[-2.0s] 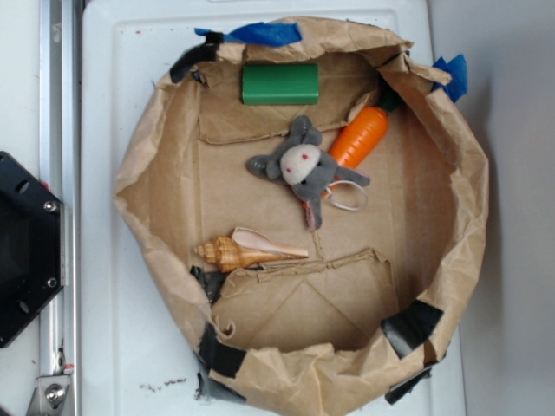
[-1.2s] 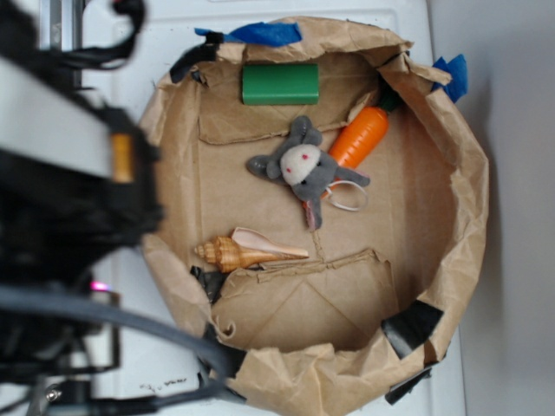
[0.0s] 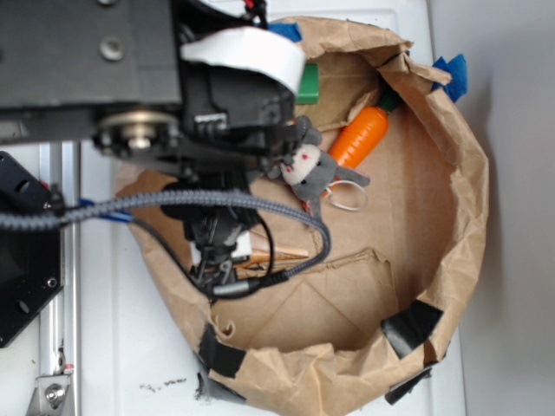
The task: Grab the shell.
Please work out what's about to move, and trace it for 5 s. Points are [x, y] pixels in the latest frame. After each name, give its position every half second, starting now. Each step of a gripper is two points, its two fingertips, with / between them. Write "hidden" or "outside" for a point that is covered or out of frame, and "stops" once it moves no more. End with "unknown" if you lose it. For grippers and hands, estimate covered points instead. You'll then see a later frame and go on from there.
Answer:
tan spiral seashell: [246, 250] [246, 250] [246, 250] [246, 250] [246, 250] [246, 250] [246, 250] [243, 255] [242, 258] [242, 258] [232, 258]
robot's right gripper: [215, 121]/[234, 222] [217, 120]/[237, 220] [269, 141]/[289, 227] [281, 189]/[290, 269] [250, 180]/[256, 259] [252, 192]/[257, 271] [252, 216]/[252, 293] [248, 226]/[247, 300] [247, 229]/[247, 295] [245, 232]/[246, 288] [246, 224]/[248, 276]

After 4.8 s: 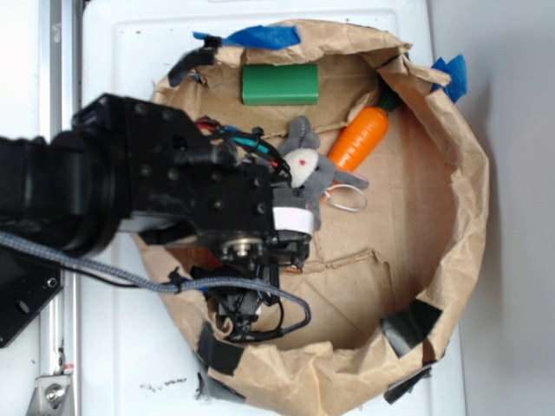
tan spiral seashell: [241, 258] [223, 257] [222, 254] [221, 250] [203, 242] [212, 233] [214, 233] [214, 233] [214, 233] [214, 233] hidden
robot's right gripper: [245, 230]/[247, 286] [266, 206]/[269, 239] [276, 200]/[280, 229] [267, 192]/[273, 260] [242, 182]/[241, 258] [218, 151]/[199, 227] [219, 154]/[200, 230] [230, 188]/[205, 263] [237, 195]/[214, 267] [239, 186]/[219, 256] [237, 198]/[228, 235]

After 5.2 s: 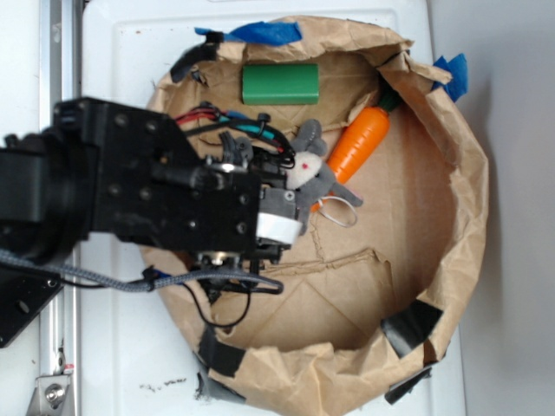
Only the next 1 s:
robot's right gripper: [240, 199]/[232, 233] [261, 222]/[257, 264] [274, 192]/[277, 237]

